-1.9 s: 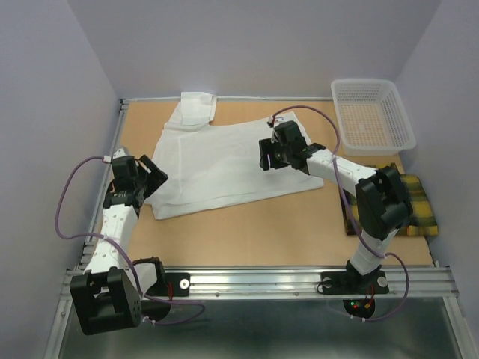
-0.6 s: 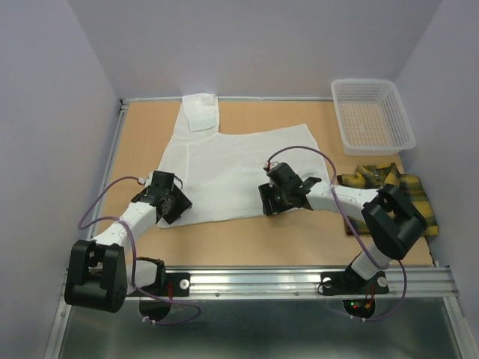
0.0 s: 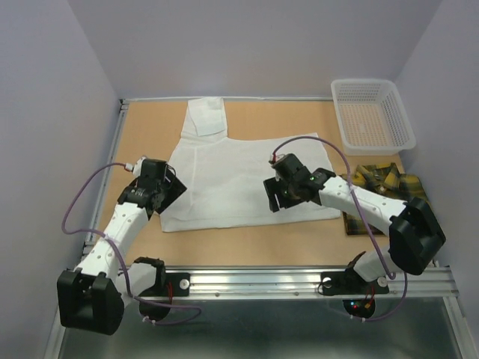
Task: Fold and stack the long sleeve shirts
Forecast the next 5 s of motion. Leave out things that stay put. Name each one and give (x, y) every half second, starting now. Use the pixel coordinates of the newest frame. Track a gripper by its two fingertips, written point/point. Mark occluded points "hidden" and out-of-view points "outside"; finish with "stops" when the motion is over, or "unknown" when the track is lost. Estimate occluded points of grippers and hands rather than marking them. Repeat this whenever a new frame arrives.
white long sleeve shirt: (242, 178) (240, 179) (237, 181) (232, 191) stops
robot's left gripper: (169, 202)/(183, 190) (169, 184)/(185, 175) (159, 194)/(173, 185) (149, 190)/(165, 180) (162, 157)/(176, 150) (168, 154)/(178, 150) (175, 152)/(178, 151) (178, 151)/(178, 151) (180, 151)/(180, 151) (179, 151)/(179, 151) (175, 150)/(175, 150)
robot's right gripper: (272, 206)/(287, 201) (274, 187)/(288, 184) (273, 200)/(287, 198) (270, 202)/(285, 197) (293, 149)/(309, 148) (286, 154)/(300, 153) (288, 153)/(303, 152) (301, 144)/(314, 143) (304, 143)/(314, 141) (301, 148)/(309, 146) (304, 151)/(313, 148)

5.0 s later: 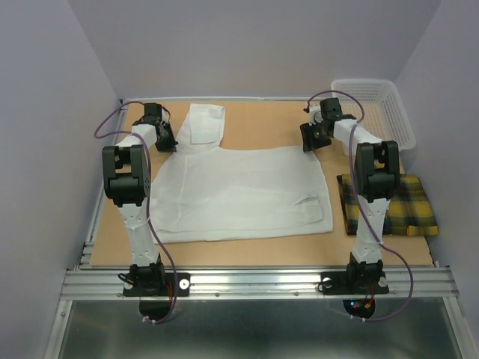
white long sleeve shirt: (234, 190) (233, 189) (232, 189) (231, 188) (229, 187) (227, 191) (227, 198) stops
robot's left gripper: (175, 150)/(175, 150) (175, 150)/(175, 150) (173, 150)/(173, 150) (172, 150)/(172, 150) (165, 149)/(165, 149) (160, 159)/(160, 159) (162, 183)/(162, 183) (152, 186)/(169, 176) (152, 171)/(171, 161) (153, 172)/(172, 161) (160, 169)/(178, 159)
robot's right gripper: (304, 151)/(313, 148) (301, 150)/(309, 148) (300, 148)/(306, 146) (302, 147)/(302, 147) (307, 142)/(307, 142) (309, 152)/(309, 152) (310, 175)/(310, 175) (303, 171)/(313, 170) (266, 157)/(275, 156) (262, 185)/(271, 184) (259, 183)/(273, 181)

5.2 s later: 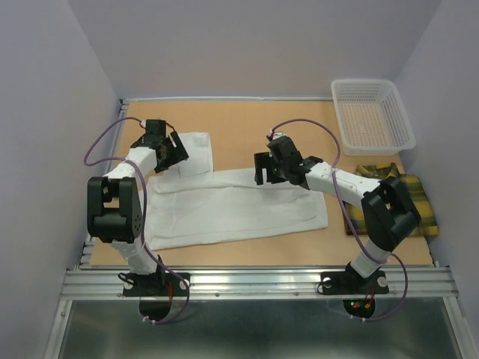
robot's left gripper: (168, 167)/(185, 158) (176, 172)/(188, 166) (185, 168)/(185, 168) (190, 156)/(190, 156) (193, 168)/(193, 168) (191, 220)/(191, 220) (184, 256)/(184, 256) (187, 235)/(187, 235) (201, 190)/(201, 190) (253, 171)/(253, 171) (270, 183)/(275, 189)
robot's right gripper: (256, 178)/(276, 175) (256, 176)/(277, 173) (258, 181)/(279, 178) (262, 173)/(283, 170) (262, 165)/(283, 161) (266, 162)/(287, 158) (267, 166)/(288, 161) (265, 174)/(285, 169) (266, 174)/(286, 169) (273, 172)/(294, 168) (288, 168)/(309, 167)

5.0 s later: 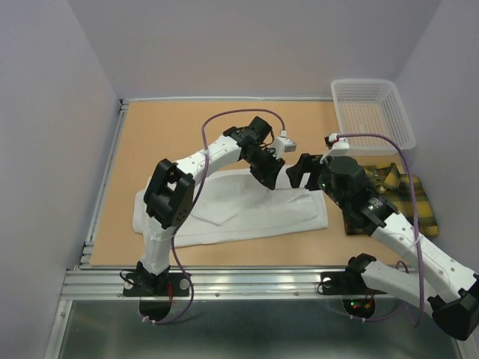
robot's left gripper: (270, 183)/(275, 189) (230, 150)/(249, 154) (166, 170)/(186, 161) (150, 175)/(171, 165) (151, 178)/(172, 168) (150, 178)/(171, 168) (149, 178)/(170, 169) (150, 178)/(171, 169) (150, 178)/(171, 170) (154, 179)/(175, 170) (159, 171)/(178, 161)
robot's right gripper: (288, 168)/(309, 167) (277, 181)/(298, 176) (256, 190)/(270, 179) (246, 193)/(256, 183) (253, 187)/(255, 185) (247, 176)/(247, 176) (241, 167)/(241, 167) (275, 175)/(275, 175) (289, 177)/(289, 177) (290, 175)/(296, 174) (284, 160)/(298, 160)

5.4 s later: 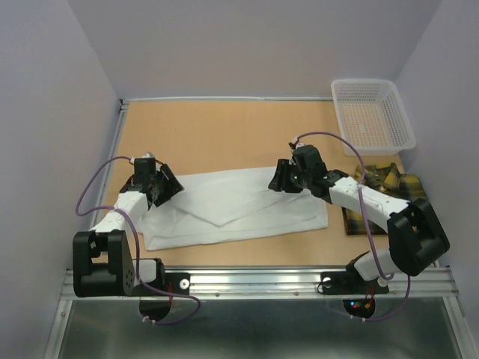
white long sleeve shirt: (230, 206) (231, 206) (230, 193) (233, 191) (232, 190) (225, 188) (217, 186) (217, 185) (215, 178) (212, 173) (212, 173)
robot's left gripper: (169, 197)/(182, 188) (166, 204)/(178, 194) (167, 181)/(177, 171) (170, 168)/(184, 155) (185, 192)/(191, 187) (188, 155)/(197, 152) (180, 143)/(198, 139) (190, 151)/(202, 146) (195, 156)/(206, 153) (193, 149)/(211, 148) (190, 173)/(211, 163)
robot's right gripper: (268, 186)/(278, 187) (282, 189)/(289, 191) (286, 184)/(294, 186) (291, 170)/(301, 169) (291, 190)/(298, 189) (259, 223)/(264, 221) (246, 231)/(254, 226) (263, 207)/(267, 206) (261, 224)/(265, 222) (235, 227)/(239, 225) (250, 187)/(259, 186)

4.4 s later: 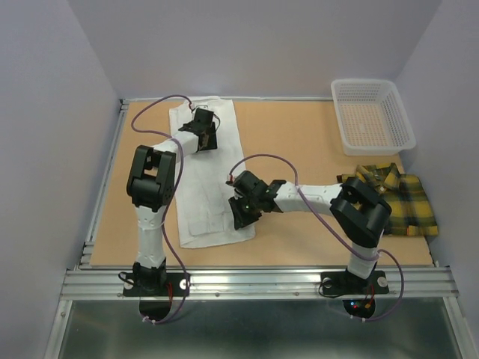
robot's left gripper: (195, 147)/(211, 146) (186, 157)/(207, 148) (199, 198)/(215, 188) (203, 208)/(218, 199) (205, 209)/(220, 201) (205, 209)/(220, 201) (206, 209)/(221, 201) (206, 209)/(221, 201) (204, 211)/(219, 202) (202, 205)/(219, 196) (199, 205)/(217, 195)
robot's right gripper: (236, 227)/(239, 226) (247, 188)/(258, 187) (244, 195)/(251, 195) (238, 202)/(244, 203) (235, 204)/(239, 205) (236, 207)/(236, 207) (233, 199)/(233, 199) (235, 207)/(235, 207) (231, 205)/(231, 205) (224, 195)/(224, 195) (224, 195)/(224, 195)

